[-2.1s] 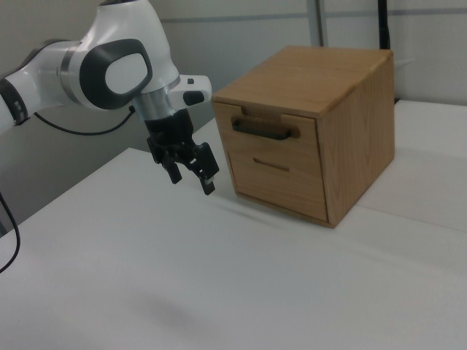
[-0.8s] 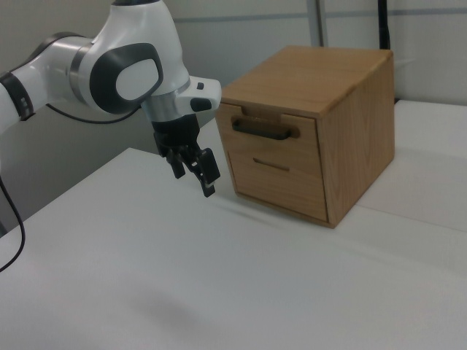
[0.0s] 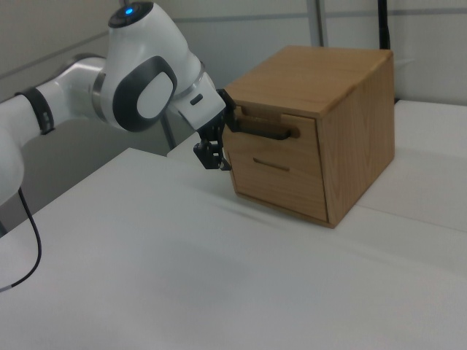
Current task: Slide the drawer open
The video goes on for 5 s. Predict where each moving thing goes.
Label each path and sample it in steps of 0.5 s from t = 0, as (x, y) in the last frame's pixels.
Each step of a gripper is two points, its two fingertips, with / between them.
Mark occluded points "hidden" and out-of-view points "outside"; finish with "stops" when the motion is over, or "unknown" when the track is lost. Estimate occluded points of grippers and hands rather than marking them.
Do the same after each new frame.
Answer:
wooden drawer with black handle: (285, 128) (285, 128) (285, 128) (285, 128) (285, 128) (285, 128) (278, 135) (271, 143) (263, 152) (252, 162) (248, 166)
gripper: (229, 168)/(239, 133) (235, 164)/(251, 130) (238, 157)/(250, 125) (253, 153)/(264, 125) (266, 150)/(273, 128) (272, 142)/(274, 136) (269, 144)/(271, 138) (255, 155)/(257, 149) (239, 171)/(241, 165) (225, 184)/(227, 177) (216, 191)/(219, 185)

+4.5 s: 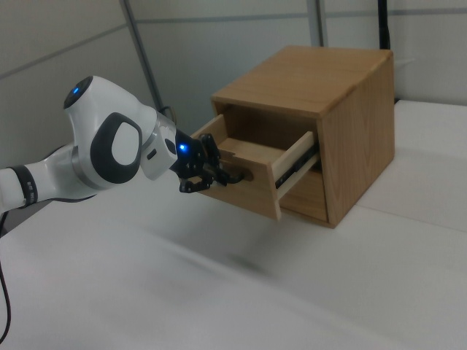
wooden drawer with black handle: (252, 162) (248, 166) (243, 170) stops
gripper: (225, 184)/(227, 177) (216, 191)/(219, 185) (210, 198)/(212, 191) (206, 204)/(211, 189) (197, 211)/(207, 176) (189, 209)/(192, 174) (175, 196)/(161, 172) (182, 205)/(154, 194) (186, 205)/(156, 197) (190, 206)/(160, 197) (190, 206)/(160, 197)

